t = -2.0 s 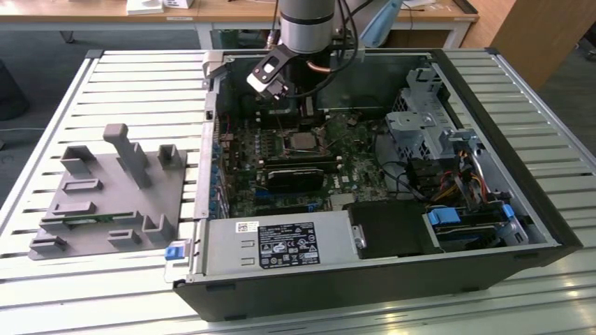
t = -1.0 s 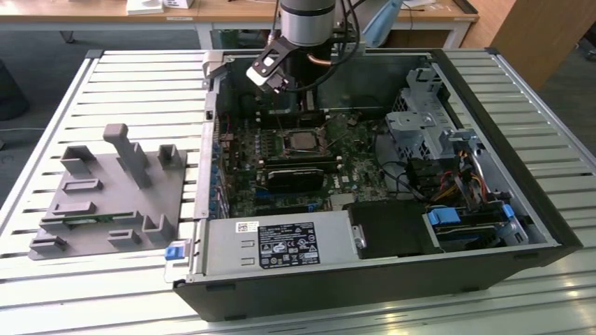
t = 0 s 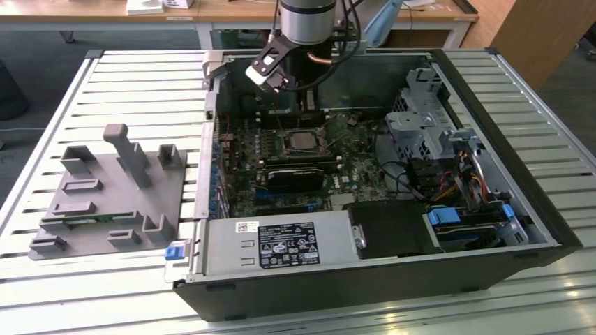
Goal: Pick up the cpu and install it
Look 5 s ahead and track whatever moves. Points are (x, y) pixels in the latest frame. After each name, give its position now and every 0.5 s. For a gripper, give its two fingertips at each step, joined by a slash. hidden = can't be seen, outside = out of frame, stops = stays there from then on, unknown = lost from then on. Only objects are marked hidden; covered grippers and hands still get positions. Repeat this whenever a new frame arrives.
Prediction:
gripper: (305, 130)/(305, 130) (305, 133)/(305, 132) (305, 132)/(305, 132) (305, 127)/(305, 127) (306, 125)/(306, 125) (306, 125)/(306, 125) (310, 125)/(310, 125) (311, 123)/(311, 123) (317, 123)/(317, 122) (324, 123)/(324, 122) (328, 123)/(328, 123)

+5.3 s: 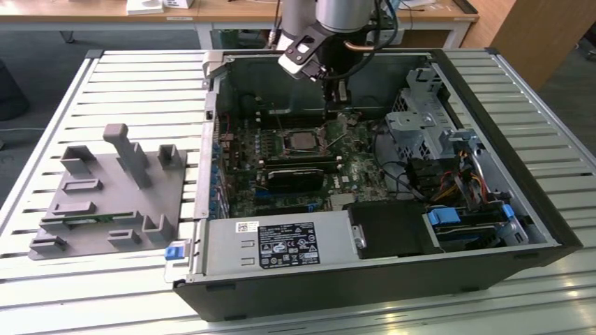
gripper: (330, 123)/(330, 123) (332, 122)/(332, 122) (337, 122)/(337, 122) (342, 121)/(342, 121) (345, 121)/(345, 121) (347, 122)/(347, 121) (350, 122)/(350, 122) (352, 122)/(352, 122) (354, 122)/(354, 122) stops

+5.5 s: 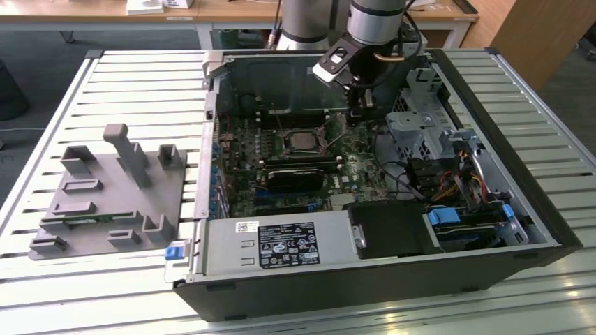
gripper: (351, 127)/(351, 127) (349, 127)/(349, 127) (346, 127)/(346, 127) (343, 127)/(343, 127) (343, 127)/(342, 127) (342, 127)/(341, 127) stops

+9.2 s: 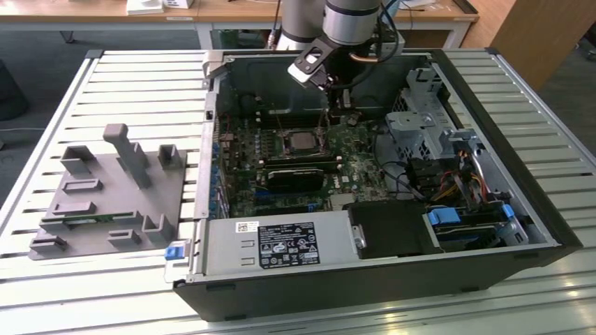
metal CPU socket retention plate: (322, 128) (322, 128) (321, 128) (313, 134) (303, 141) stops
gripper: (333, 128)/(333, 127) (331, 128)/(331, 127) (330, 128)/(330, 128) (329, 128)/(329, 128) (329, 128)/(329, 128) (328, 128)/(328, 128) (327, 128)/(327, 128) (324, 129)/(324, 128) (322, 130)/(322, 130) (318, 131)/(318, 131) (315, 131)/(315, 131)

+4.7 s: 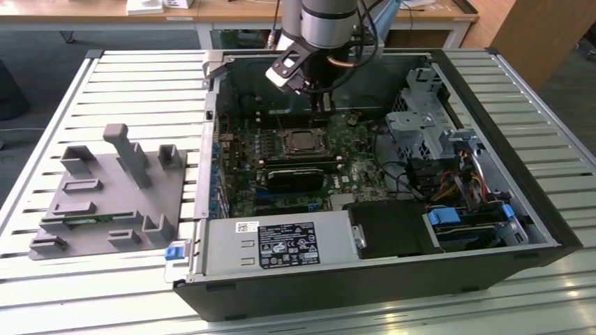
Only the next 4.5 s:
gripper: (317, 131)/(317, 131) (314, 131)/(314, 131) (311, 132)/(311, 131) (309, 132)/(309, 132) (305, 132)/(305, 132) stops

